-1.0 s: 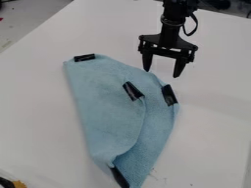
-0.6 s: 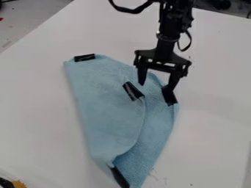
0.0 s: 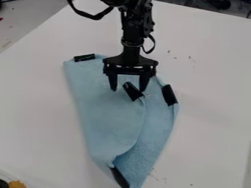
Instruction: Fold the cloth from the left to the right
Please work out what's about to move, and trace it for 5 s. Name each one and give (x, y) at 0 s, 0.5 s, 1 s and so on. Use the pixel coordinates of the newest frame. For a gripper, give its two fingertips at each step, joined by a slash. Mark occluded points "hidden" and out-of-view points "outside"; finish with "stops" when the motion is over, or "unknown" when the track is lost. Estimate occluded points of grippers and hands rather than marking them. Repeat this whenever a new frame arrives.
blue cloth with black tape: (122, 112) (120, 112) (120, 112) (120, 112) (120, 112) (120, 112) (120, 112) (121, 112) (118, 112) (113, 113) (109, 113)
black robot gripper: (114, 91)/(142, 91) (113, 89)/(140, 90) (117, 88)/(142, 89) (120, 89)/(139, 89) (127, 91)/(132, 91) (126, 91)/(133, 91) (121, 92)/(137, 92) (116, 93)/(142, 93) (111, 89)/(132, 88) (105, 83)/(118, 82) (100, 77)/(105, 76)

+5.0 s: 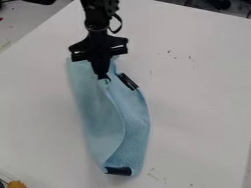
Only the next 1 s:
blue cloth with black tape: (109, 113) (91, 108) (80, 107)
black robot gripper: (100, 77)/(105, 76) (61, 86)/(66, 84) (36, 99)/(51, 93)

